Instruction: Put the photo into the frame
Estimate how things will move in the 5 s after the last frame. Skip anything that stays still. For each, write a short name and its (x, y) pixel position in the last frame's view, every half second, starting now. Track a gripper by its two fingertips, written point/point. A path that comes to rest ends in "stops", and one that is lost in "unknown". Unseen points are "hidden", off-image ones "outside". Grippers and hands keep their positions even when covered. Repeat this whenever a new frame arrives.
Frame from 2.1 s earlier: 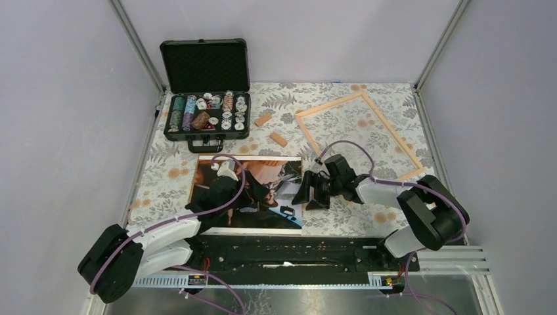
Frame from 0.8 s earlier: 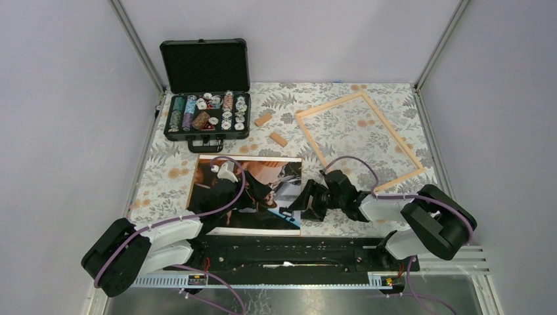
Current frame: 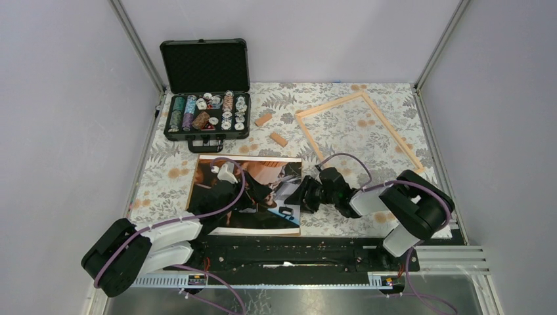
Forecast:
printed photo with white back: (246, 194) (245, 192) (260, 168) (305, 132) (337, 124) (342, 135) (336, 142) (339, 141) (344, 145) (348, 150) (348, 150)
robot's left gripper: (255, 197)/(270, 189) (256, 197)/(271, 191) (260, 194)/(274, 192) (267, 191)/(280, 192) (270, 201)/(283, 201) stops
robot's right gripper: (285, 201)/(291, 206) (286, 188)/(288, 189) (291, 174)/(291, 174) (330, 131)/(330, 131) (349, 106)/(349, 106) (349, 155)/(349, 155) (350, 167)/(350, 165) (366, 170)/(368, 152) (372, 156)/(395, 139) (362, 162)/(383, 177) (331, 191)/(344, 210)

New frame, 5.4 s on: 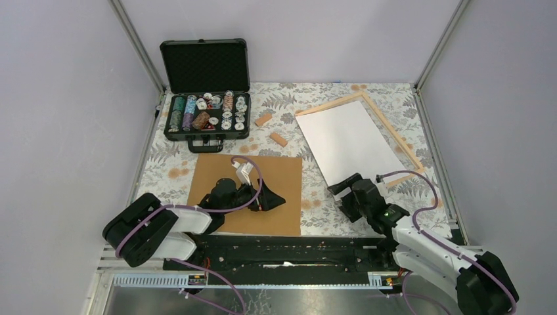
robot's right gripper: (329, 188)/(340, 206) (329, 184)/(338, 199) (335, 176)/(342, 191) (346, 173)/(355, 190) (349, 174)/(364, 190) (333, 166)/(356, 169) (337, 178)/(354, 176) (336, 185)/(353, 182) stops

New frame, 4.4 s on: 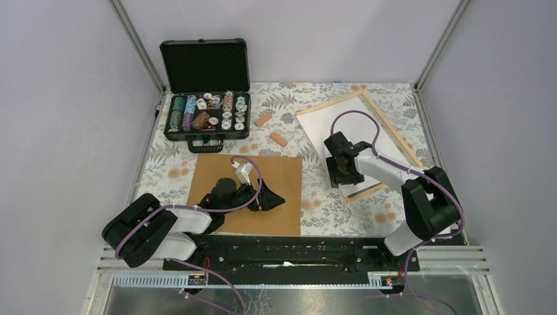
robot's right gripper: (338, 186)/(354, 183) (338, 187)/(353, 184) (338, 183)/(355, 192) (341, 182)/(353, 195) (342, 182)/(354, 196) (340, 179)/(351, 193) (344, 174)/(355, 190) (346, 164)/(360, 182) (354, 169)/(367, 187) (360, 168)/(368, 182) (347, 169)/(359, 188)

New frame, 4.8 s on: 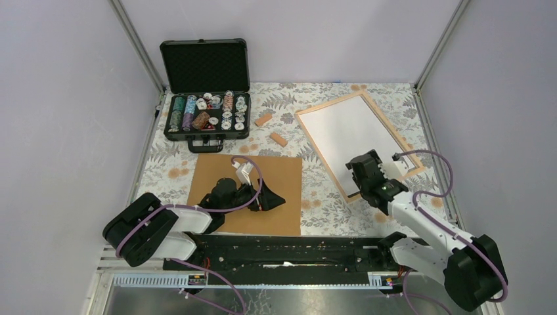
robot's right gripper: (353, 163)/(366, 182) (343, 175)/(354, 194) (341, 172)/(351, 191) (350, 162)/(361, 181) (357, 164)/(363, 178) (362, 173)/(362, 173) (366, 164)/(366, 164) (362, 168)/(362, 168) (358, 166)/(359, 168) (355, 173)/(371, 190) (329, 173)/(350, 180)

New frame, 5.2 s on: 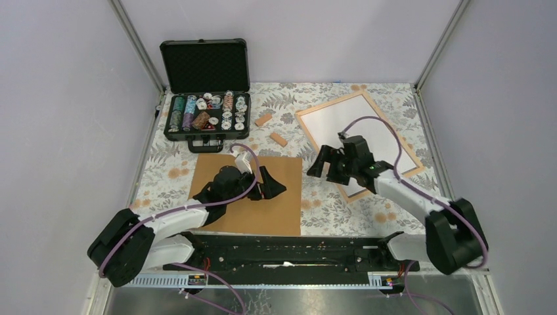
brown backing board: (246, 195) (246, 195) (246, 195) (246, 195) (247, 195) (252, 190) (257, 166) (263, 145) (264, 147) (265, 139) (270, 121)
robot's left gripper: (270, 188)/(285, 187) (244, 184)/(264, 177) (181, 167)/(195, 148) (188, 168)/(200, 150) (196, 160)/(206, 143) (200, 152)/(209, 136) (202, 125)/(207, 110) (200, 113)/(205, 98) (199, 117)/(207, 106) (199, 106)/(208, 98) (201, 104)/(209, 98)
robot's right gripper: (308, 172)/(326, 178) (295, 176)/(307, 183) (294, 176)/(305, 182) (292, 171)/(304, 178) (289, 166)/(301, 173) (297, 162)/(311, 170) (301, 143)/(317, 150) (304, 120)/(322, 123) (306, 136)/(324, 131) (306, 127)/(325, 121) (307, 112)/(327, 103)

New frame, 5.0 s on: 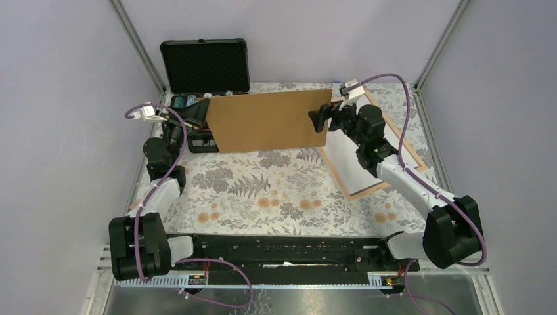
brown backing board: (270, 121) (274, 132) (274, 141) (285, 170) (293, 189) (293, 189) (293, 187) (293, 183) (296, 177) (308, 162) (325, 142)
robot's left gripper: (201, 104)/(209, 99) (203, 122)/(211, 119) (209, 137)/(216, 134) (217, 151)/(223, 146) (225, 173)/(235, 162) (233, 185)/(246, 173) (237, 182)/(249, 170) (236, 177)/(248, 166) (239, 180)/(250, 170) (236, 171)/(246, 168) (236, 174)/(247, 170)
robot's right gripper: (307, 113)/(327, 104) (313, 128)/(332, 118) (323, 136)/(341, 135) (327, 153)/(335, 163) (331, 171)/(349, 182) (343, 171)/(357, 180) (339, 174)/(350, 183) (336, 173)/(340, 179) (338, 168)/(338, 168) (347, 153)/(347, 153) (392, 134)/(392, 134)

